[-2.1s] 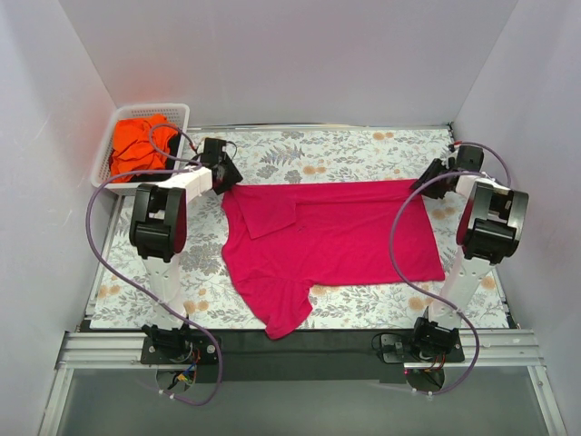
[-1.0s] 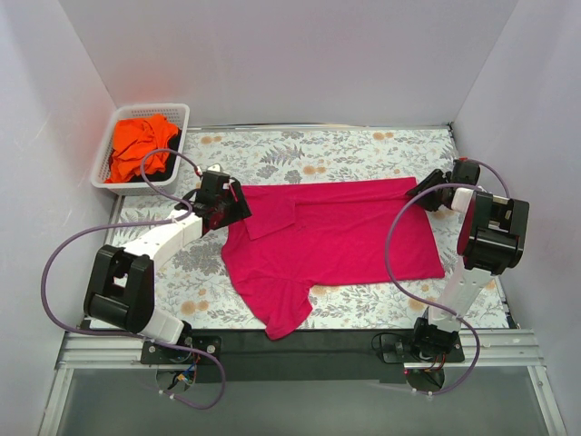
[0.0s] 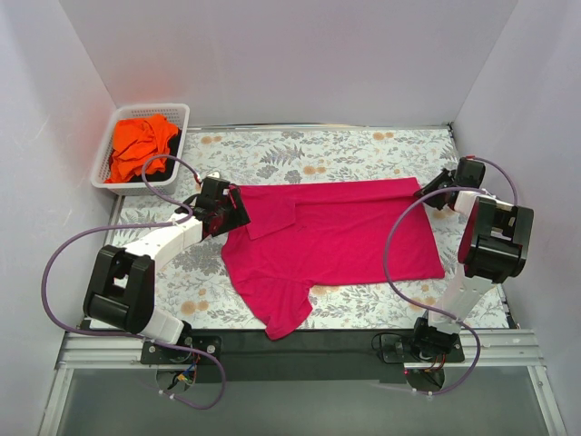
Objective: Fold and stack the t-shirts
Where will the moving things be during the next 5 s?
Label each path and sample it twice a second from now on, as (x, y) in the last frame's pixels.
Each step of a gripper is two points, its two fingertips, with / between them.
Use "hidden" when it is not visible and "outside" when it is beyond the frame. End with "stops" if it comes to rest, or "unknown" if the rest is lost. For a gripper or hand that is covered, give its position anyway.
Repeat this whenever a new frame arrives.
magenta t-shirt: (322, 241) (322, 240) (321, 239) (320, 232) (320, 231) (320, 231) (320, 231) (320, 233) (320, 234) (319, 235) (316, 230)
robot's left gripper: (228, 228)/(248, 220) (225, 232)/(245, 223) (231, 251)/(244, 246) (224, 232)/(237, 226) (217, 242)/(235, 232) (222, 275)/(239, 267) (225, 273)/(239, 267) (228, 269)/(241, 264) (230, 267)/(234, 265) (227, 264)/(231, 262) (225, 258)/(229, 256)
robot's right gripper: (416, 193)/(418, 195) (414, 198)/(426, 208) (384, 244)/(397, 249) (383, 228)/(396, 233) (411, 237)/(425, 245) (419, 254)/(430, 262) (422, 258)/(433, 266) (424, 257)/(432, 263) (432, 260)/(432, 261) (431, 261)/(432, 262) (433, 241)/(434, 241)

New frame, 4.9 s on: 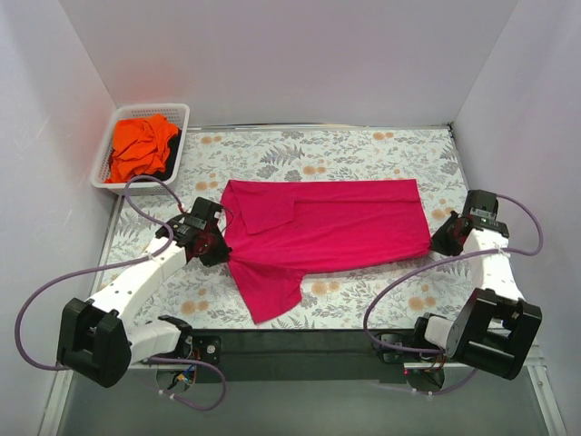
magenta t-shirt: (316, 233) (318, 218) (317, 218) (317, 217) (317, 217) (317, 217) (320, 215) stops
robot's left gripper: (225, 260)/(229, 258) (225, 233)/(229, 231) (225, 232)/(230, 230) (216, 223)/(238, 212) (237, 268)/(260, 260) (248, 275)/(265, 269) (254, 264)/(257, 263) (254, 198)/(257, 197) (257, 189)/(260, 188) (249, 185)/(269, 179) (221, 214)/(245, 204)
robot's right gripper: (431, 247)/(432, 248) (432, 226)/(433, 226) (425, 222)/(426, 222) (395, 202)/(411, 209) (316, 237)/(325, 237) (296, 258)/(305, 257) (297, 255)/(297, 255) (291, 190)/(291, 190) (295, 202)/(301, 203) (365, 201)/(380, 203) (404, 229)/(415, 235)

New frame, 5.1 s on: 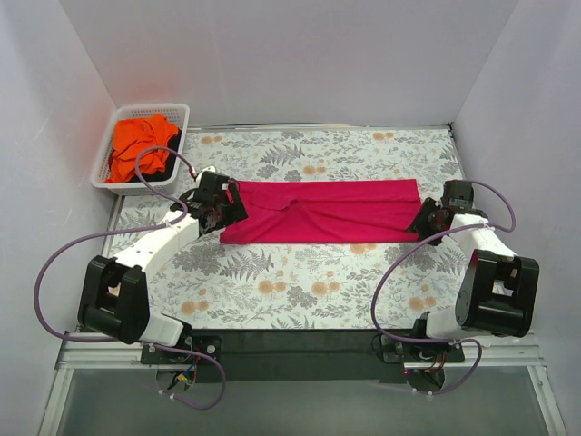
robot's left gripper: (220, 224)/(243, 215) (218, 235)/(241, 228) (221, 239)/(228, 237) (209, 241)/(219, 238) (204, 224)/(226, 214) (220, 244)/(234, 236) (209, 242)/(229, 230) (206, 241)/(229, 230) (206, 242)/(229, 232) (205, 241)/(229, 231) (213, 236)/(237, 226)
robot's right gripper: (407, 231)/(417, 238) (409, 230)/(418, 237) (419, 236)/(422, 241) (429, 241)/(430, 243) (410, 227)/(415, 232) (413, 237)/(417, 241) (419, 231)/(426, 238) (409, 226)/(419, 237) (407, 218)/(415, 227) (410, 200)/(416, 208) (413, 198)/(421, 205)

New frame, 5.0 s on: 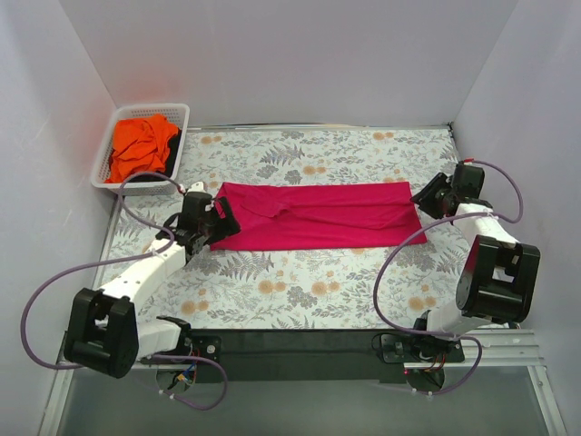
robot's left gripper: (216, 235)/(239, 225) (231, 236)/(255, 228) (228, 240)/(252, 233) (226, 243)/(249, 235) (223, 235)/(247, 225) (213, 247)/(232, 234) (205, 243)/(227, 229) (223, 209)/(243, 198) (235, 207)/(250, 201) (235, 204)/(250, 199) (245, 205)/(258, 200)
robot's right gripper: (412, 199)/(420, 206) (404, 210)/(412, 217) (409, 211)/(410, 212) (414, 210)/(416, 212) (410, 206)/(417, 212) (409, 231)/(414, 236) (400, 230)/(407, 235) (294, 197)/(300, 192) (285, 214)/(291, 211) (276, 216)/(281, 216) (269, 215)/(274, 216)

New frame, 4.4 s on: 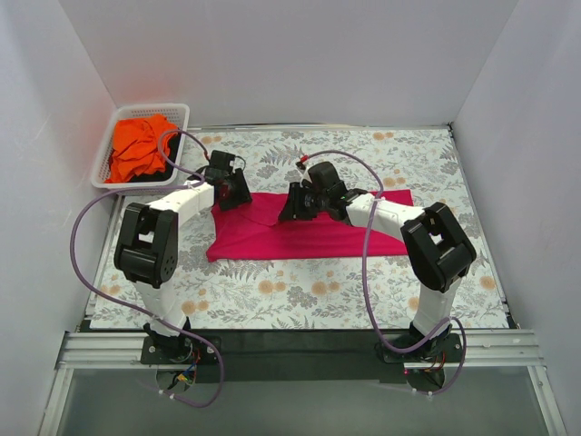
magenta t-shirt: (317, 224) (317, 224) (317, 224) (317, 223) (319, 223) (313, 237) (305, 235) (300, 231) (299, 231) (289, 224) (283, 219)
robot's left gripper: (236, 206)/(250, 201) (244, 202)/(257, 197) (248, 205)/(259, 200) (236, 204)/(258, 193) (235, 239)/(257, 228) (241, 189)/(262, 181) (245, 165)/(268, 159) (246, 169)/(270, 161) (252, 186)/(274, 179) (248, 166)/(272, 159) (236, 175)/(263, 165)
robot's right gripper: (278, 218)/(284, 218) (266, 213)/(271, 213) (289, 222)/(293, 223) (323, 217)/(333, 216) (356, 242)/(367, 241) (316, 283)/(327, 279) (279, 271)/(289, 265) (329, 264)/(337, 261) (330, 281)/(338, 279) (297, 283)/(305, 280) (317, 253)/(330, 250)

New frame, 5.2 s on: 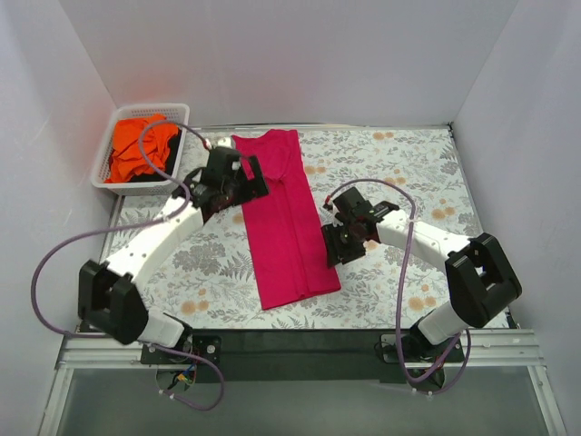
magenta t-shirt: (283, 219) (283, 219) (283, 219) (282, 219) (279, 210) (276, 200) (274, 193) (274, 193) (274, 193) (274, 193) (276, 198)
robot's left gripper: (240, 200)/(269, 190) (241, 286)/(270, 277) (248, 297)/(274, 294) (262, 299)/(266, 298) (262, 306)/(265, 305) (250, 239)/(254, 238) (239, 215)/(242, 214) (241, 214)/(244, 213) (232, 220)/(250, 212) (257, 224)/(274, 219) (251, 245)/(266, 242)
robot's right gripper: (329, 266)/(341, 262) (332, 281)/(344, 279) (329, 286)/(340, 284) (333, 289)/(334, 288) (337, 295)/(338, 295) (314, 219)/(315, 219) (311, 200)/(312, 200) (311, 202)/(311, 202) (306, 202)/(312, 202) (303, 216)/(308, 215) (310, 242)/(315, 242)

